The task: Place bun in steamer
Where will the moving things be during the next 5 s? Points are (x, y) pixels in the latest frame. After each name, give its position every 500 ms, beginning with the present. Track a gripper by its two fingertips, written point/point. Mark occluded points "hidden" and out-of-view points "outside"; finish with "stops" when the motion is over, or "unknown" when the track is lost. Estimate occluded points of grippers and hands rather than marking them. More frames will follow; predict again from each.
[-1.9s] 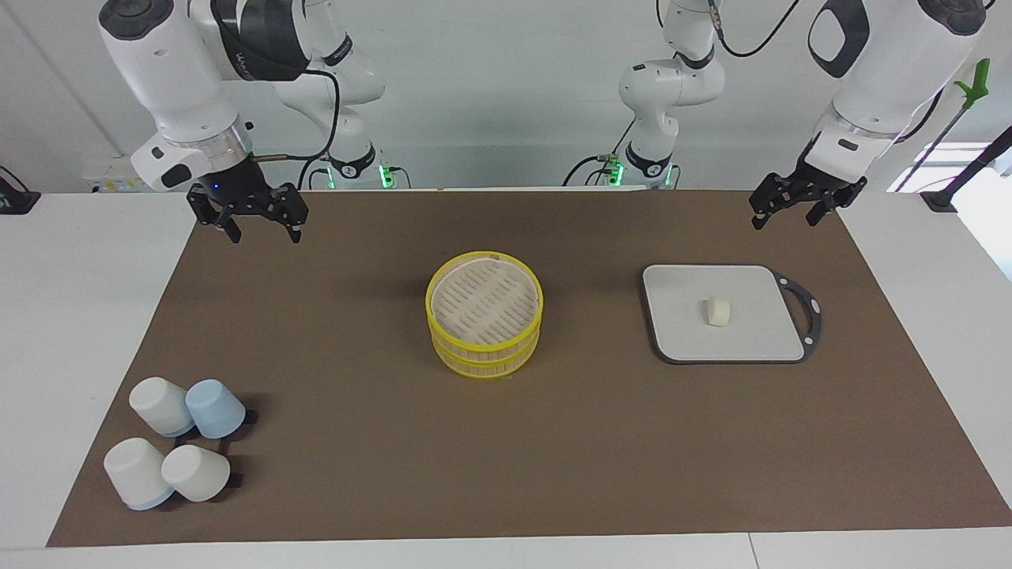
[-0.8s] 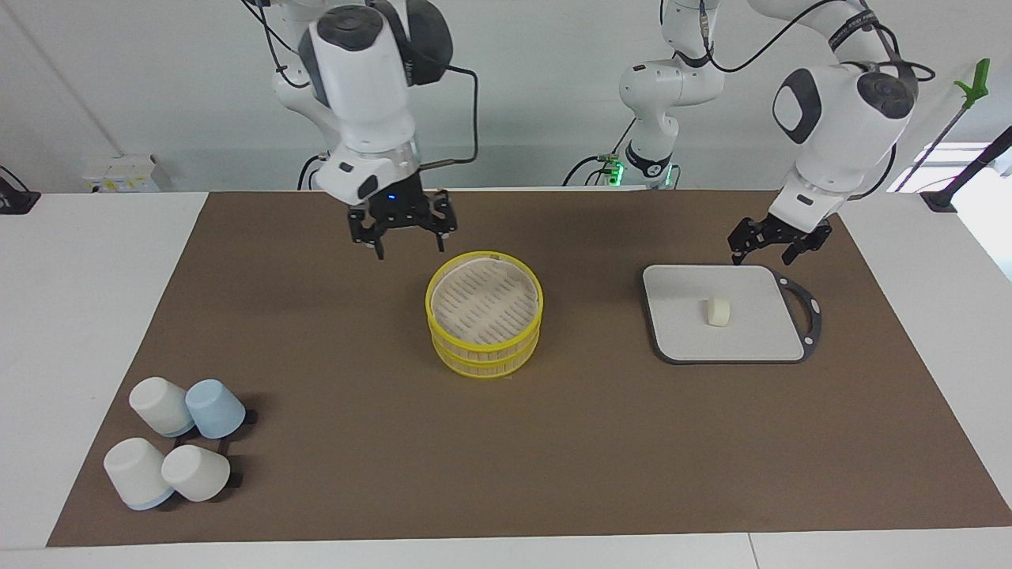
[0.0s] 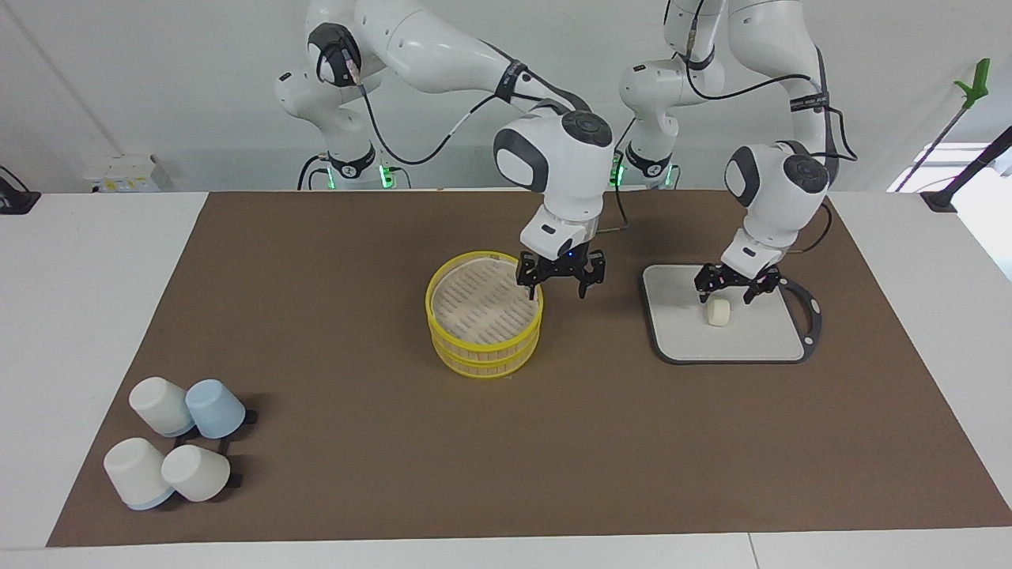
yellow-rimmed steamer lid: (484, 303) (484, 303) (485, 303) (465, 304) (422, 305) (324, 321) (298, 321) (294, 319) (296, 319) (312, 318) (357, 309)
small white bun: (718, 311) (718, 311) (718, 311) (716, 312) (712, 314) (626, 307) (534, 298) (492, 317) stops
robot's left gripper: (705, 301)/(745, 301) (698, 311)/(738, 314) (700, 312)/(734, 315) (709, 314)/(725, 315) (709, 315)/(717, 315) (625, 308)/(633, 307) (519, 293)/(528, 292) (485, 318)/(494, 317) (479, 325)/(497, 323) (474, 322)/(516, 315) (571, 296)/(617, 284)
robot's right gripper: (533, 299)/(579, 298) (523, 310)/(567, 309) (537, 309)/(549, 308) (538, 307)/(542, 307) (494, 300)/(498, 299) (384, 311)/(389, 310) (365, 306)/(370, 306) (364, 305)/(369, 304) (366, 305)/(371, 304) (371, 306)/(376, 305) (421, 298)/(426, 297)

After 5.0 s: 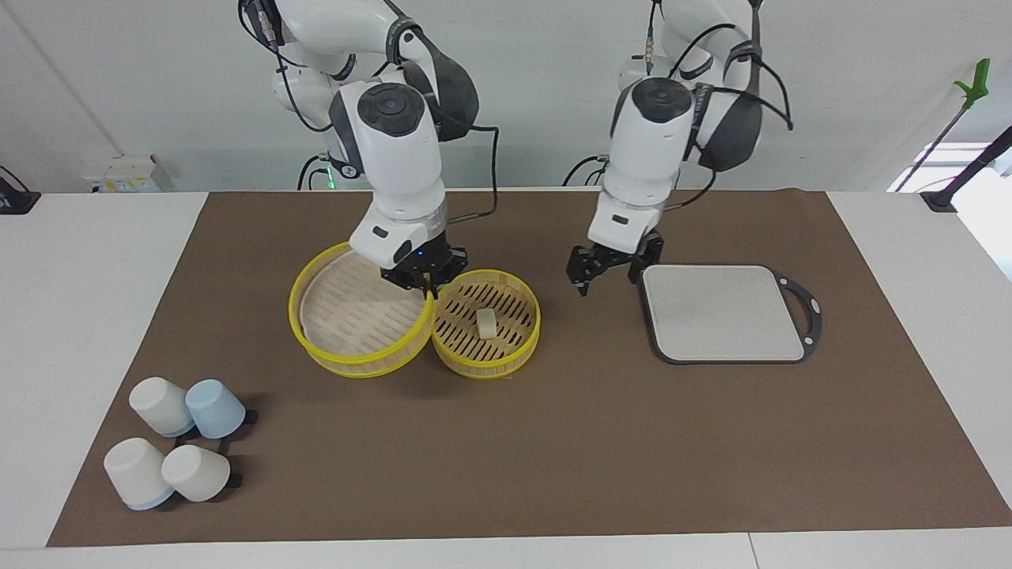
yellow-rimmed steamer lid: (362, 308) (472, 293) (478, 318) (480, 319) (482, 319) (484, 319) (483, 319) (478, 316) (481, 303) stops
robot's left gripper: (585, 294)/(630, 282) (729, 258)/(779, 249) (755, 245)/(805, 239) (754, 242)/(805, 236) (751, 238)/(801, 232) (750, 233)/(799, 228) (751, 233)/(799, 228) (751, 233)/(799, 228) (751, 233)/(799, 228) (751, 233)/(799, 228) (740, 239)/(788, 235)
robot's right gripper: (428, 297)/(432, 296) (532, 288)/(537, 287) (530, 307)/(537, 306) (532, 309)/(539, 308) (530, 311)/(541, 310) (529, 311)/(542, 310) (531, 312)/(544, 310) (529, 308)/(537, 308) (536, 300)/(541, 299) stops

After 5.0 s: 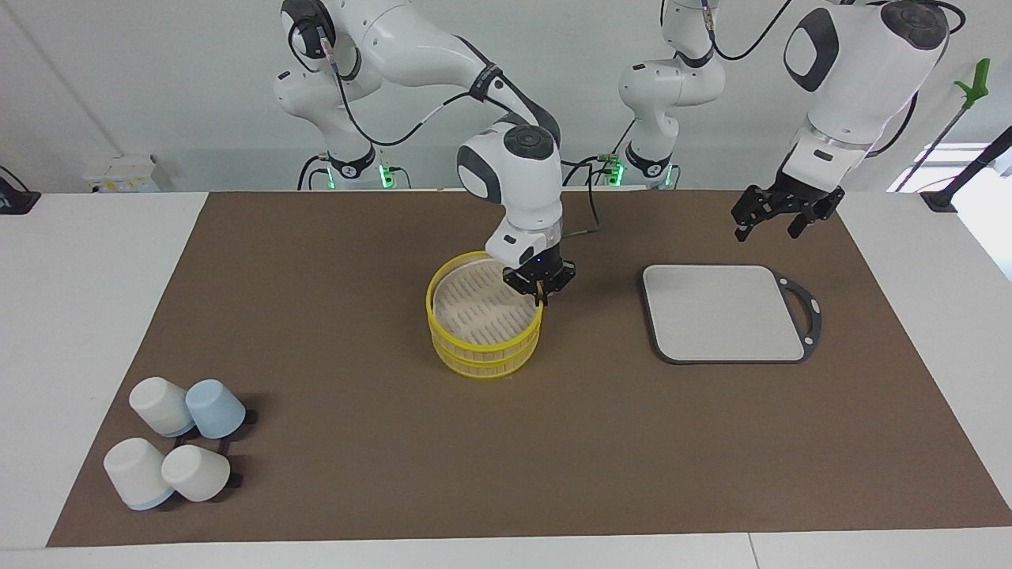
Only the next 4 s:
robot's right gripper: (538, 304)/(544, 304) (532, 305)/(549, 303) (452, 291)/(503, 294) (327, 273)/(382, 273) (294, 251)/(350, 250) (290, 249)/(344, 249) (285, 251)/(338, 251) (284, 245)/(338, 245) (274, 245)/(328, 245)

